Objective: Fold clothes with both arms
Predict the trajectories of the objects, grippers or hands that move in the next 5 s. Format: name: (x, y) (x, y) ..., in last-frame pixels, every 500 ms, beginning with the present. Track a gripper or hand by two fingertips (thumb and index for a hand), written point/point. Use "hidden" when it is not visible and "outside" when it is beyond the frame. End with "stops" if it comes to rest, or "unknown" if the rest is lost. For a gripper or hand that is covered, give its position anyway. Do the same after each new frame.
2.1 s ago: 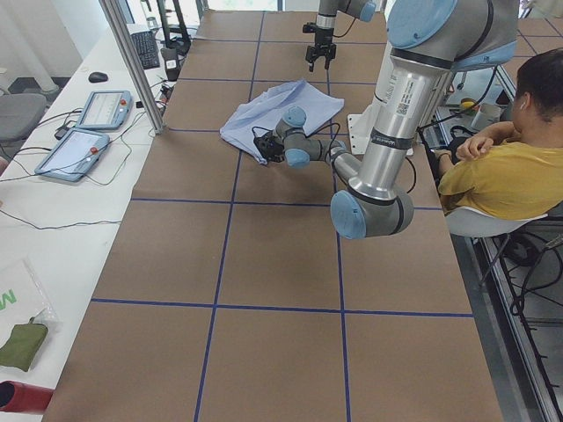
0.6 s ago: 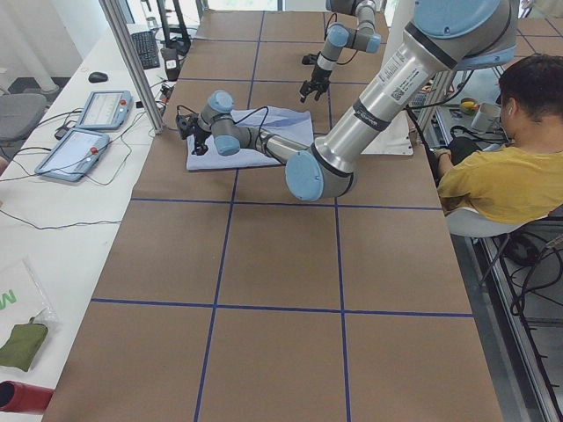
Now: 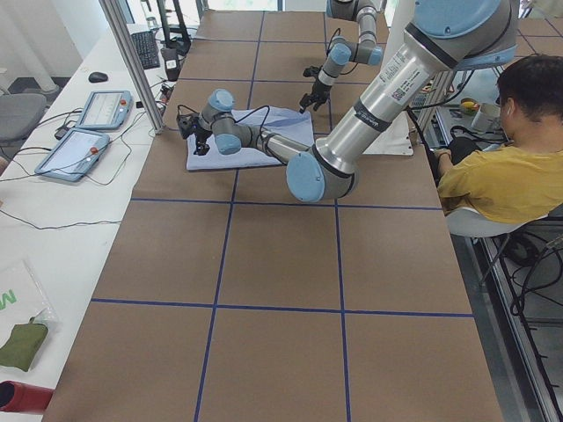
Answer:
light blue shirt: (251, 138) (251, 138) (251, 138) (255, 137) (258, 136) (260, 135) (261, 134) (261, 134) (262, 134) (273, 128) (289, 120)
human hand on the left: (446, 150)/(437, 150) (446, 150)/(437, 150) (446, 150)/(437, 150) (446, 150)/(437, 150) (446, 146)/(438, 145) (447, 133)/(438, 132) (448, 126)/(439, 125) stops
human hand on the right: outside outside outside outside outside outside (484, 121)/(477, 120) (480, 126)/(471, 126) (475, 130)/(466, 132) (471, 131)/(461, 132) (468, 130)/(456, 128)
robot's left gripper: (196, 154)/(190, 136) (196, 155)/(190, 137) (196, 154)/(191, 136) (198, 150)/(193, 132) (246, 147)/(239, 129) (300, 143)/(289, 129) (321, 154)/(309, 142) (328, 155)/(317, 145) (323, 149)/(322, 148) (326, 130)/(326, 129) (334, 107)/(334, 107)
robot's right gripper: (302, 114)/(314, 111) (296, 118)/(308, 116) (295, 119)/(302, 117) (300, 116)/(300, 116) (304, 107)/(305, 107) (306, 107)/(307, 107) (306, 107)/(307, 107) (307, 108)/(307, 108) (307, 108)/(308, 108) (314, 103)/(314, 103) (332, 75)/(332, 75)

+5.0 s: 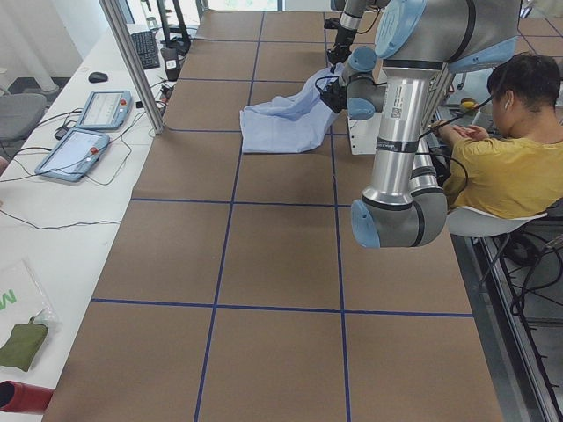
light blue shirt: (289, 120) (286, 122) (283, 123) (278, 122) stops
human hand on the left: (449, 126)/(440, 124) (449, 124)/(439, 125) (447, 127)/(438, 128) (445, 131)/(435, 132) (445, 137)/(436, 138) (446, 143)/(437, 144) (447, 147)/(438, 148) outside outside outside outside
human hand on the right: (468, 130)/(456, 128) (472, 133)/(462, 132) outside outside outside outside (457, 156)/(450, 150) outside outside outside outside
robot's left gripper: (334, 107)/(334, 107) (325, 101)/(325, 100) (284, 111)/(283, 110) (259, 122)/(258, 122) (247, 133)/(246, 132) (236, 142)/(229, 131) (232, 147)/(226, 128) (218, 170)/(223, 150) (185, 228)/(203, 209) (175, 268)/(196, 247) (185, 282)/(205, 259)
robot's right gripper: (332, 74)/(332, 74) (325, 69)/(325, 69) (294, 80)/(294, 80) (272, 90)/(273, 90) (257, 100)/(259, 99) (234, 93)/(245, 91) (229, 76)/(240, 71) (234, 51)/(239, 43) (245, 22)/(247, 14) (258, 15)/(257, 7) (262, 16)/(262, 8)

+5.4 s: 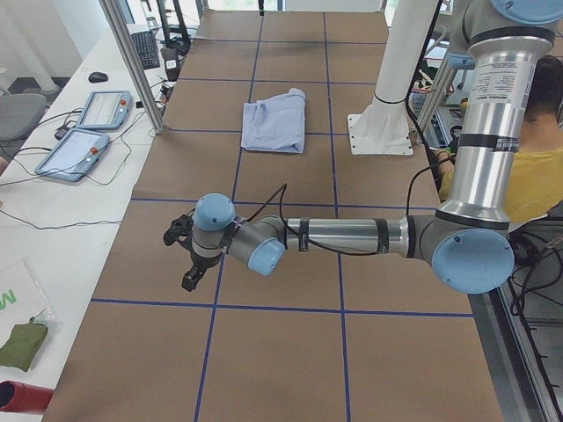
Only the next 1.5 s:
robot's left gripper: (193, 286)/(212, 262) (196, 282)/(214, 257) (194, 278)/(212, 252) (202, 274)/(220, 249)

